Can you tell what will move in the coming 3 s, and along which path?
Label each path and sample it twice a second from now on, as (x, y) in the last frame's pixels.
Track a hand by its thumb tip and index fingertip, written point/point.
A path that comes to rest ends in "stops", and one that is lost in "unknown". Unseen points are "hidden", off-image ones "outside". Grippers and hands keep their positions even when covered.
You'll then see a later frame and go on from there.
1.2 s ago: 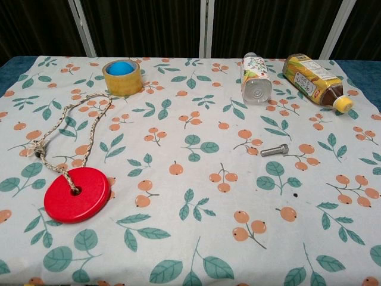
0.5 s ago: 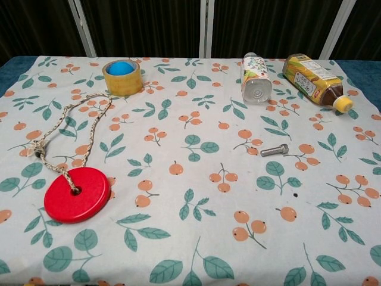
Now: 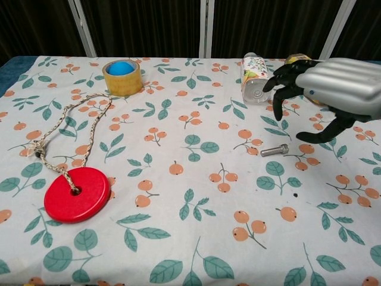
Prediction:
silver metal bolt: (275, 151) (275, 151) (275, 150) (276, 145) (286, 137) (295, 137) (296, 137)
right robot hand: (298, 136)/(279, 119) (278, 151)/(262, 136) (268, 159)/(256, 148) (270, 152)/(262, 147) (285, 138)/(278, 133) (301, 131)/(297, 126) (327, 107)/(315, 93)

